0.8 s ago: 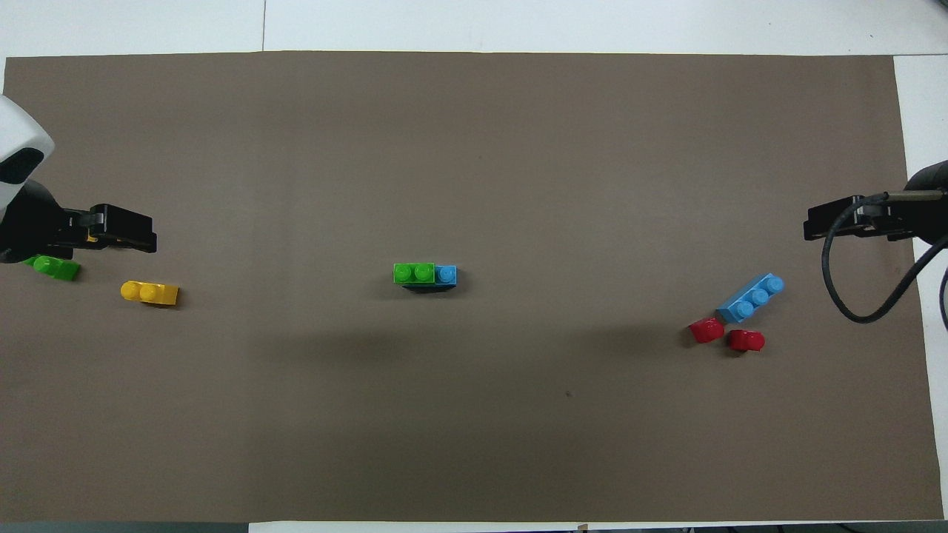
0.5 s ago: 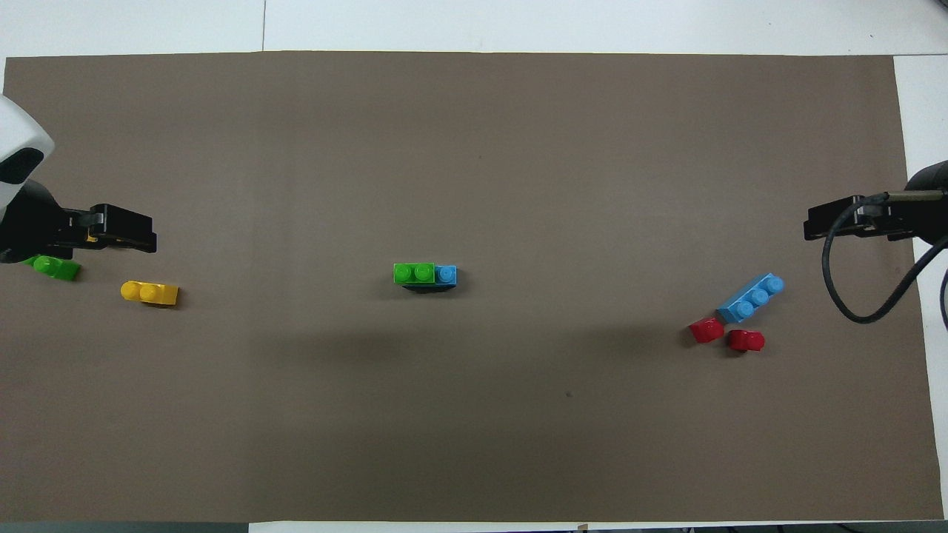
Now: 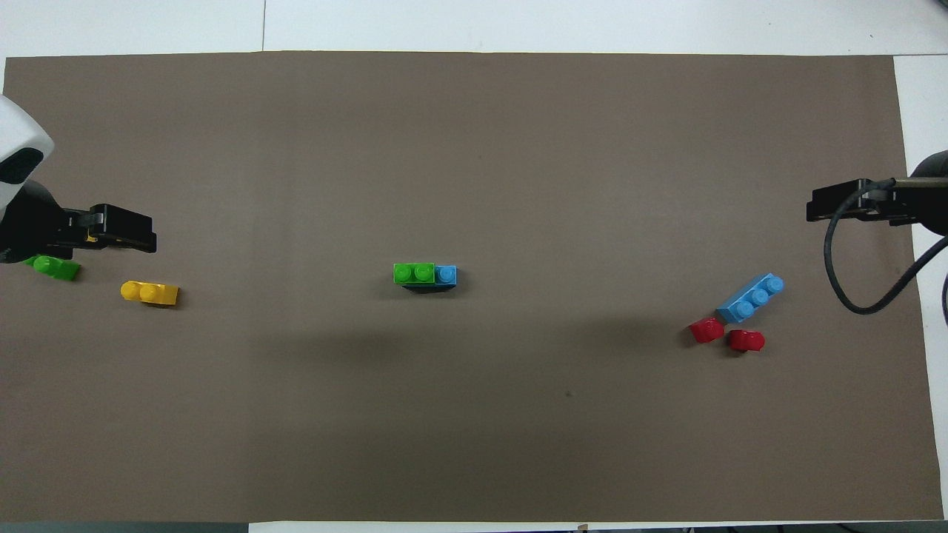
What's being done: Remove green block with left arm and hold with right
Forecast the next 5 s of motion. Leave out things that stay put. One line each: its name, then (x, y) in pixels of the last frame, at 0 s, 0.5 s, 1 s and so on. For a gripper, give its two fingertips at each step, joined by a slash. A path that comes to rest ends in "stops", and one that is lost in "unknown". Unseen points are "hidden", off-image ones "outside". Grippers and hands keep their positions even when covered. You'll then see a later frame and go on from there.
green block: (415, 274) (415, 274) (415, 274) (415, 274) (415, 274) (415, 274) (415, 274) (415, 273) (415, 271) (413, 268) (395, 257)
robot's left gripper: (147, 241)/(68, 248) (156, 231)/(78, 248) (229, 222)/(171, 272) (319, 230)/(300, 296) (371, 233)/(371, 294) (391, 235)/(400, 293) (403, 247)/(412, 302) (404, 248)/(414, 301) (404, 250)/(413, 299) (405, 258)/(408, 278) (394, 247)/(397, 267)
robot's right gripper: (877, 218)/(800, 204) (695, 241)/(645, 192) (538, 274)/(523, 213) (486, 286)/(482, 229) (455, 297)/(453, 242) (448, 299)/(446, 246) (447, 294)/(446, 250) (446, 284)/(445, 261) (445, 281)/(445, 262) stops

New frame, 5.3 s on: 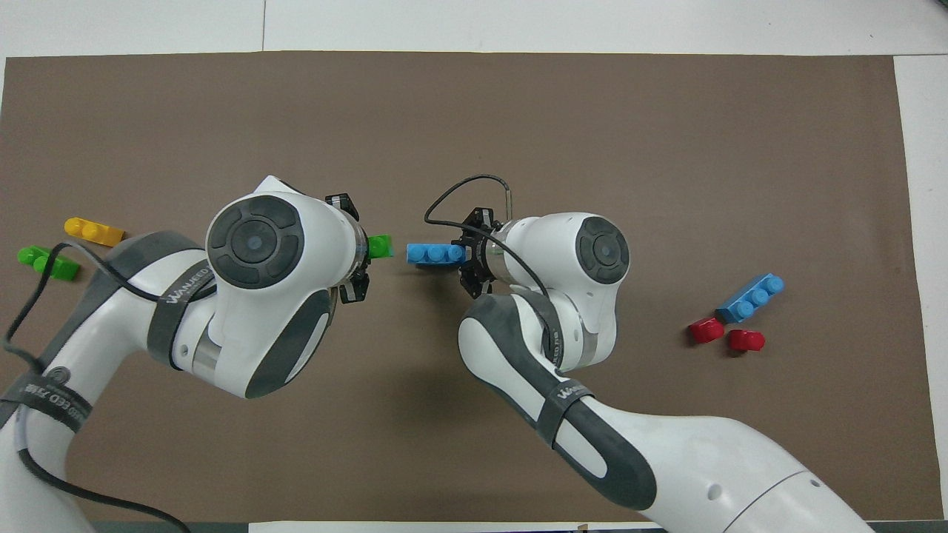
green block: (369, 247) (301, 243) (249, 234) (181, 218) (188, 209) (196, 208) (191, 215) stops
long blue block: (436, 255) (580, 197) (684, 209) (710, 240) (708, 247) stops
robot's left gripper: (360, 236)/(364, 258) (290, 228)/(289, 250) (207, 213)/(202, 235) (173, 201)/(166, 222) (185, 193)/(179, 211) (191, 192)/(185, 210) (194, 174)/(171, 220) (190, 171)/(165, 216) (148, 173)/(100, 214) (106, 213)/(31, 236) (92, 250)/(7, 264)
robot's right gripper: (454, 265)/(454, 246) (601, 201)/(596, 181) (734, 229)/(729, 210) (731, 243)/(726, 225) (728, 250)/(723, 231) (742, 259)/(729, 208) (782, 238)/(746, 188) (885, 221)/(814, 200) (897, 207)/(819, 198) (902, 207)/(824, 199) (905, 206)/(827, 202)

